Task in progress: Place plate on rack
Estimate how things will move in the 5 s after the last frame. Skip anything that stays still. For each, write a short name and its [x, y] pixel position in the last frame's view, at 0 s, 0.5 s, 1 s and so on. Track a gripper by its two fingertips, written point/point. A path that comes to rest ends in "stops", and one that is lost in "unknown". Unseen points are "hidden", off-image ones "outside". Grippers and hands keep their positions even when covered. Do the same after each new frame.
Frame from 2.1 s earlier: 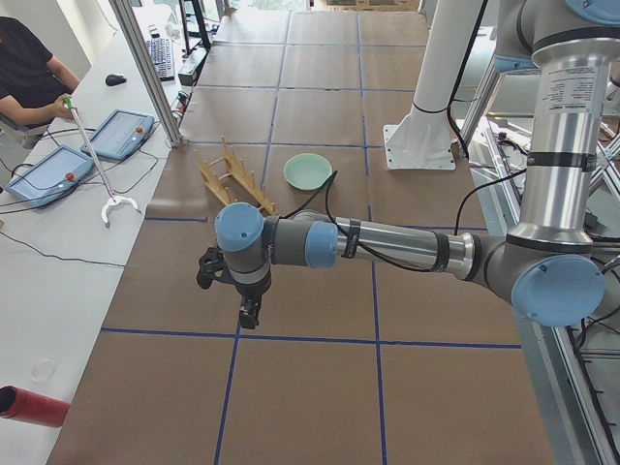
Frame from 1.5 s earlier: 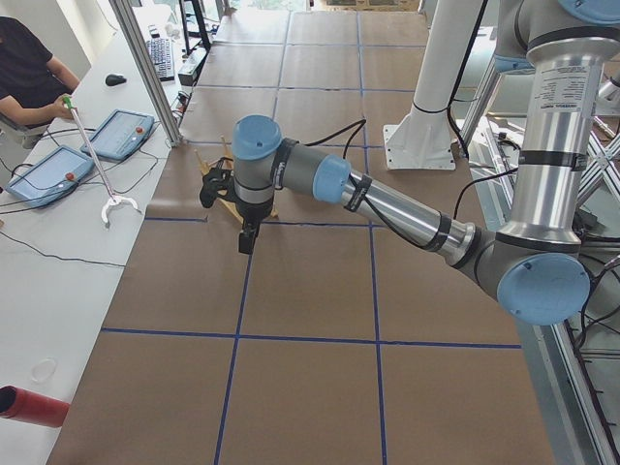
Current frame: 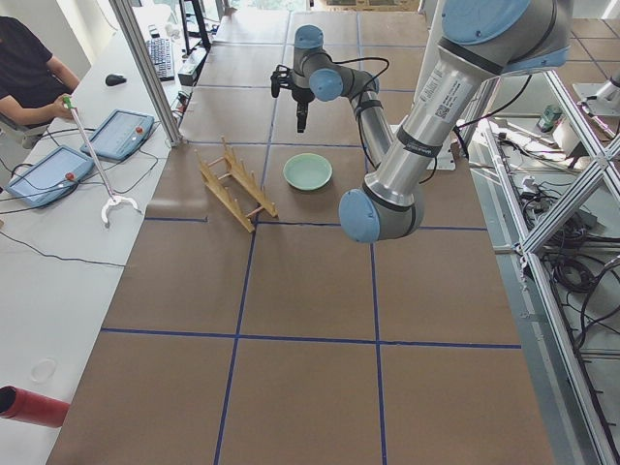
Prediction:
light green plate: [307, 171] [307, 171] [307, 171] [307, 171] [307, 171] [308, 171] [310, 168] [307, 148] [294, 115] [281, 82] [255, 90]
robot's left gripper: [300, 133]/[301, 113] [306, 144]/[307, 128] [309, 158]/[310, 142] [311, 162]/[312, 147] [311, 163]/[312, 149] [311, 161]/[311, 154] [311, 155]/[311, 154] [309, 130]/[309, 130] [293, 93]/[293, 93] [277, 50]/[277, 49] [242, 40]/[242, 39]

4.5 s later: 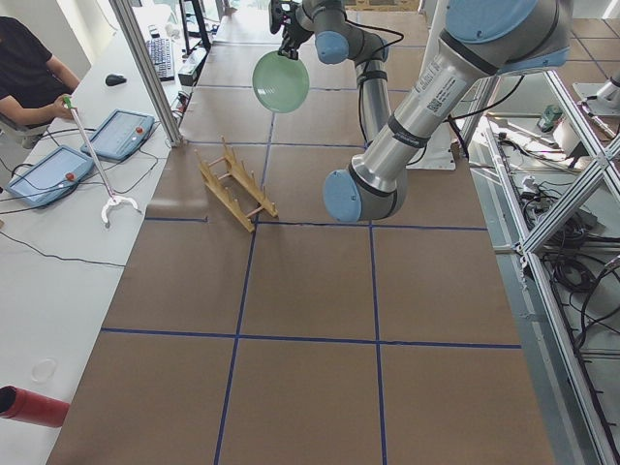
light green plate: [281, 82] [255, 90] [230, 97] [204, 105] [202, 119] [204, 127] [206, 133] [207, 138] [209, 143] [212, 148] [213, 149]
robot's left gripper: [277, 50]/[277, 49] [242, 40]/[242, 39] [213, 54]/[213, 53] [198, 80]/[198, 80] [197, 95]/[197, 94] [203, 101]/[203, 100] [203, 108]/[203, 107] [204, 119]/[203, 118] [207, 125]/[207, 124] [213, 138]/[207, 119] [217, 147]/[213, 121]

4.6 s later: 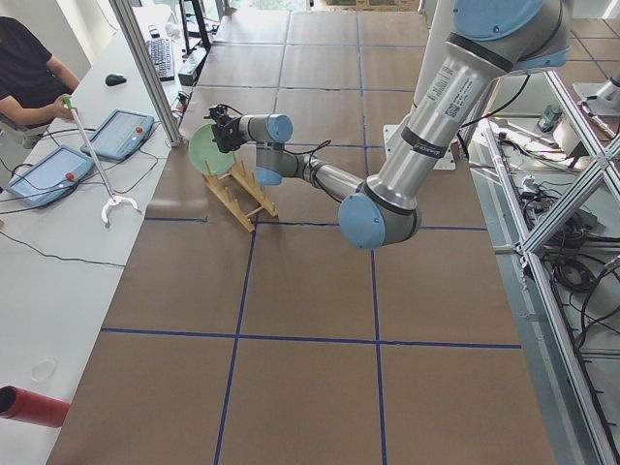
robot's left gripper: [214, 141]/[207, 118] [218, 150]/[216, 123] [214, 157]/[217, 130] [213, 189]/[224, 164] [217, 230]/[230, 205] [223, 286]/[239, 258] [260, 340]/[273, 307] [276, 355]/[286, 320] [278, 356]/[287, 320] [277, 355]/[286, 319] [274, 352]/[283, 317]

